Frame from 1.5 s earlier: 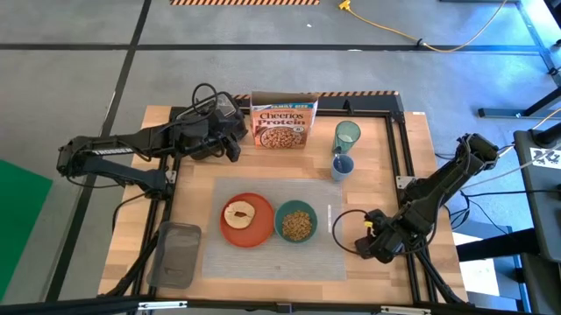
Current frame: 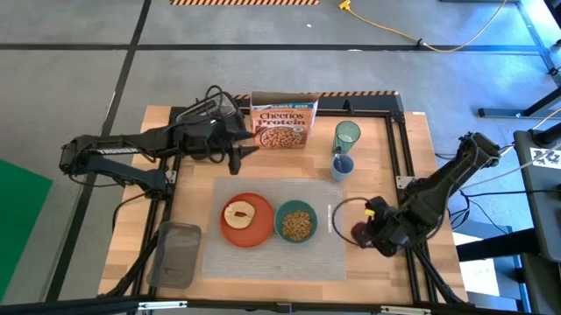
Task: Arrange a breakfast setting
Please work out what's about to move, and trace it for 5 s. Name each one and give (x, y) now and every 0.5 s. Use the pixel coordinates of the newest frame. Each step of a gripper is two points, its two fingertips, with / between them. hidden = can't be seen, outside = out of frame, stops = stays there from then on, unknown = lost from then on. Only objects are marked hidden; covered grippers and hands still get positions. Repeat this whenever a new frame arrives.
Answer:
red apple: (362, 233) (324, 197) (295, 180) (288, 186) (286, 186) (281, 198) (266, 209) (262, 215) stops
robot's left gripper: (256, 135)/(259, 146) (282, 161)/(280, 182) (292, 171)/(290, 197) (292, 171)/(292, 197) (293, 177)/(293, 197) (288, 187)/(288, 205) (269, 201)/(268, 219) (268, 207)/(267, 224) (270, 209)/(269, 226) (269, 204)/(270, 223) (268, 201)/(269, 223)
robot's right gripper: (365, 233)/(365, 233) (331, 198)/(331, 198) (303, 182)/(303, 182) (297, 187)/(297, 187) (295, 189)/(295, 189) (297, 178)/(301, 174) (306, 174)/(310, 168) stops

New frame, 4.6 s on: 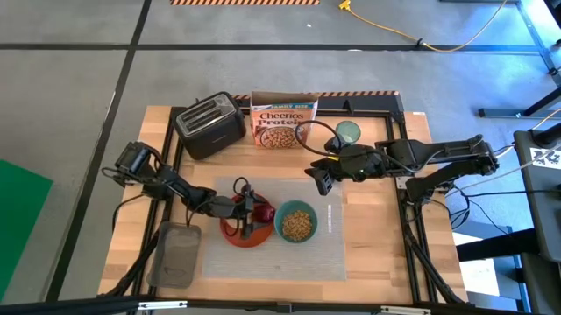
robot's left gripper: (270, 203)/(270, 224) (267, 201)/(268, 222) (267, 197)/(268, 218) (265, 200)/(266, 220) (265, 197)/(267, 217) (266, 206)/(267, 225) (266, 209)/(267, 227) (267, 206)/(268, 222) (266, 197)/(271, 213) (259, 199)/(261, 215) (264, 206)/(265, 222)

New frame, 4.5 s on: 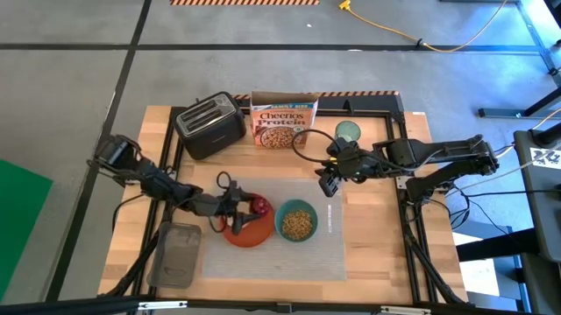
blue cup: hidden hidden hidden hidden (341, 167) (341, 167) (341, 167) (341, 167) (336, 163) (330, 159) (331, 161)
robot's left gripper: (259, 199)/(261, 215) (264, 206)/(265, 222) (264, 204)/(265, 224) (263, 193)/(264, 215) (265, 166)/(271, 181) (266, 141)/(272, 155) (263, 147)/(269, 161) stops
robot's right gripper: (315, 171)/(321, 165) (314, 171)/(320, 164) (314, 169)/(320, 163) (316, 165)/(323, 159) (348, 147)/(355, 142) (341, 154)/(345, 145) (339, 152)/(334, 145) (340, 154)/(336, 147) (336, 152)/(335, 151) (332, 146)/(332, 146) (342, 145)/(342, 145)

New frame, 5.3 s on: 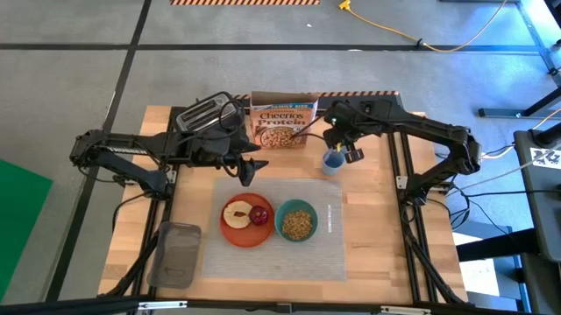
metal spoon: (332, 152) (329, 149) (316, 150) (302, 152) (296, 153) (292, 154) (283, 158) (257, 175) (231, 192) (215, 205) (216, 214)
robot's left gripper: (261, 148)/(268, 162) (261, 148)/(268, 162) (272, 149)/(279, 162) (288, 151)/(294, 165) (288, 156)/(292, 164) (287, 160)/(288, 162) (281, 161)/(281, 162) (234, 183)/(235, 183) (217, 196)/(218, 196) (219, 205)/(220, 205) (220, 209)/(222, 209)
robot's right gripper: (335, 138)/(335, 137) (335, 135)/(335, 135) (333, 128)/(333, 128) (312, 144)/(312, 143) (299, 151)/(299, 151) (296, 149)/(296, 149) (296, 146)/(296, 143) (298, 153)/(302, 143) stops

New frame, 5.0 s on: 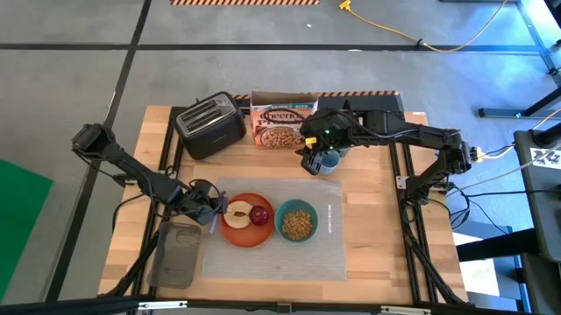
blue cup: (328, 161) (328, 161) (328, 161) (328, 161) (328, 161) (328, 161) (323, 160) (318, 159) (291, 157) (285, 156) (286, 154)
green translucent tumbler: (345, 138) (345, 138) (345, 138) (345, 138) (345, 138) (345, 138) (345, 149) (345, 160) (330, 179) (323, 184) (318, 184)
robot's left gripper: (220, 209)/(222, 209) (216, 215)/(223, 215) (221, 199)/(227, 201) (235, 171)/(240, 176) (250, 161)/(254, 167) (248, 162)/(253, 169) (246, 155)/(251, 162) (245, 144)/(250, 151) (246, 146)/(251, 153) (247, 147)/(252, 154) (262, 143)/(267, 149)
robot's right gripper: (296, 151)/(301, 141) (299, 153)/(304, 142) (318, 134)/(324, 125) (345, 139)/(354, 134) (356, 129)/(366, 125) (352, 129)/(361, 126) (360, 135)/(361, 134) (369, 151)/(370, 151) (340, 174)/(340, 174) (329, 176)/(330, 176) (324, 177)/(327, 175)

